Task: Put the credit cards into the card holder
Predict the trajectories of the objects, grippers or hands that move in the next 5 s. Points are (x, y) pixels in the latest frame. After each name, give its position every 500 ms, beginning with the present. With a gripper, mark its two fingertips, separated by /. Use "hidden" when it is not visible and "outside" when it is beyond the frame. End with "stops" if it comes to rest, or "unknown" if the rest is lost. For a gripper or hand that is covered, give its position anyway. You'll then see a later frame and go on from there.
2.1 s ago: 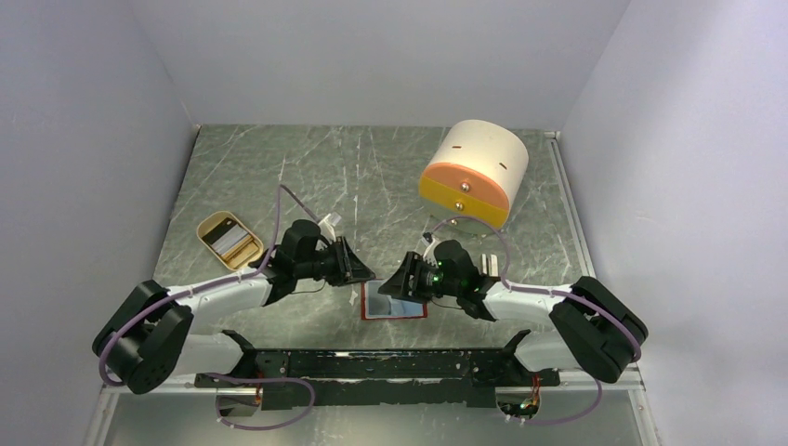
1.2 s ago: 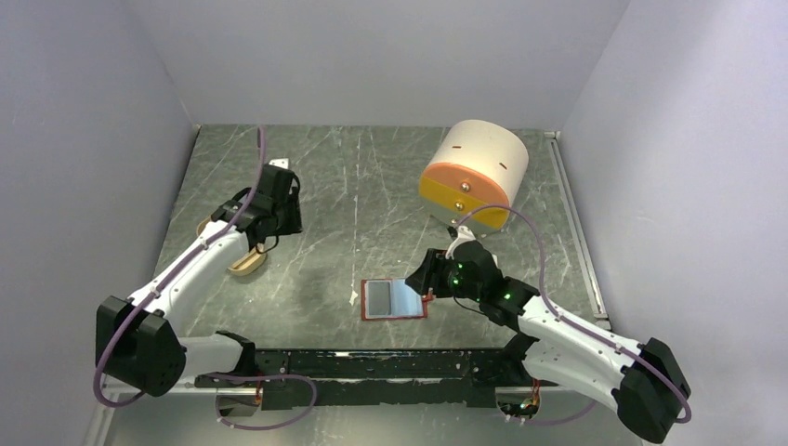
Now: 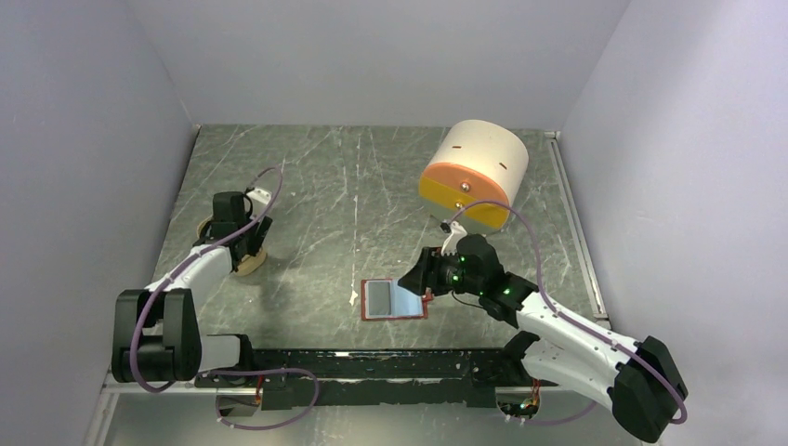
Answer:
robot's left gripper: (221, 229)/(248, 240) (217, 229)/(244, 240) (223, 230)/(249, 242) (216, 229)/(238, 239) (211, 224)/(225, 231) (212, 225)/(222, 230) (210, 219)/(219, 223) (209, 223)/(225, 232) (210, 224)/(220, 231) (209, 220)/(216, 225) (211, 221)/(214, 222)

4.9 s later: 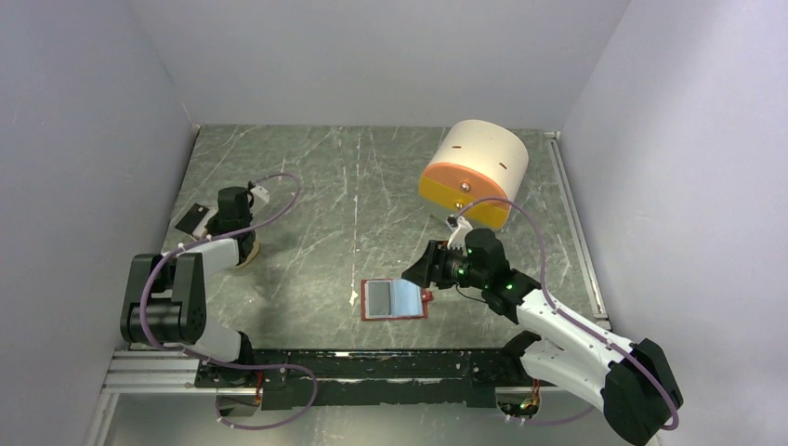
orange credit card: hidden hidden hidden hidden (288, 190) (327, 231) (366, 273) (382, 284) (384, 291) stops
robot's left gripper: (211, 220)/(214, 222) (214, 221)/(214, 221) (224, 221)/(224, 221) (228, 190)/(228, 190) (280, 185)/(280, 185) (315, 228)/(315, 228) (361, 268)/(361, 268) (377, 279)/(377, 279) (382, 286)/(382, 286) stops
robot's right gripper: (403, 274)/(418, 273) (403, 274)/(418, 273) (403, 274)/(418, 273) (406, 274)/(421, 274) (414, 273)/(430, 273) (418, 274)/(434, 275) (416, 278)/(432, 280) (415, 283)/(432, 285) (414, 288)/(429, 290) stops

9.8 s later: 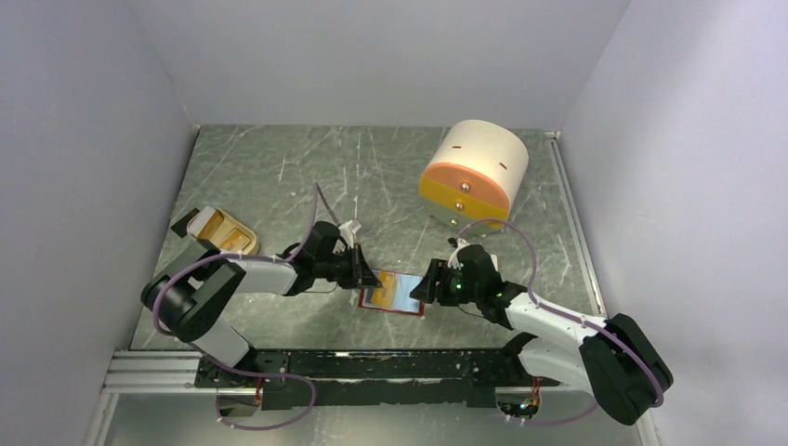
orange credit card: (384, 288) (385, 288) (386, 287) (387, 287) (387, 289) (387, 287) (391, 289) (393, 289) (399, 289) (406, 291) (410, 293)
robot's left gripper: (381, 284)/(381, 284) (382, 283)/(382, 283) (382, 283)/(382, 283) (383, 282)/(383, 282) (386, 286)/(386, 286) (379, 280)/(379, 280) (388, 286)/(390, 286) (384, 285)/(391, 281) (392, 287)/(392, 287) (399, 288)/(399, 288) (401, 288)/(401, 288)

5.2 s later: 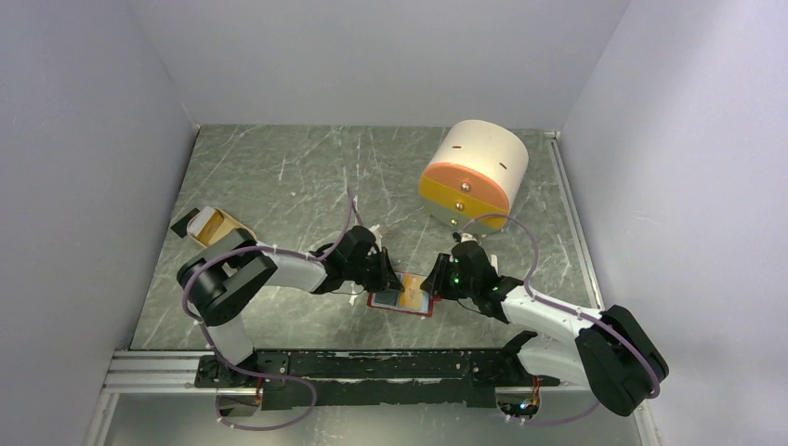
robot's right gripper: (422, 286)/(430, 288) (421, 286)/(429, 287) (418, 285)/(428, 286) (417, 284)/(428, 285) (414, 288)/(425, 290) (411, 288)/(422, 290) (400, 286)/(410, 289) (411, 284)/(423, 286) (410, 286)/(422, 289) (416, 287)/(430, 290) (416, 289)/(429, 291)

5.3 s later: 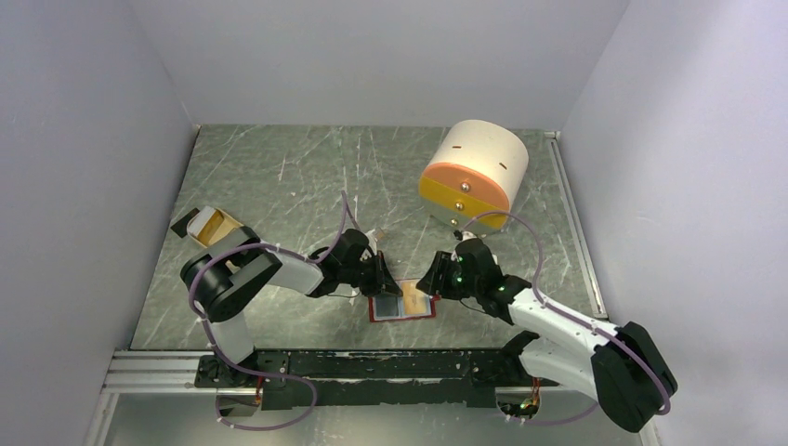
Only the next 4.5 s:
robot's left gripper: (402, 294)/(402, 294) (402, 294)/(402, 294) (402, 294)/(402, 294) (402, 294)/(402, 294) (402, 294)/(402, 294) (403, 287)/(403, 287) (377, 286)/(377, 286) (371, 294)/(371, 294) stops
robot's right gripper: (418, 285)/(431, 288) (415, 288)/(428, 291) (412, 287)/(425, 290) (413, 287)/(425, 290) (410, 289)/(419, 291) (408, 290)/(415, 291) (408, 289)/(411, 289) (401, 286)/(402, 286) (397, 289)/(398, 289) (392, 290)/(393, 291)

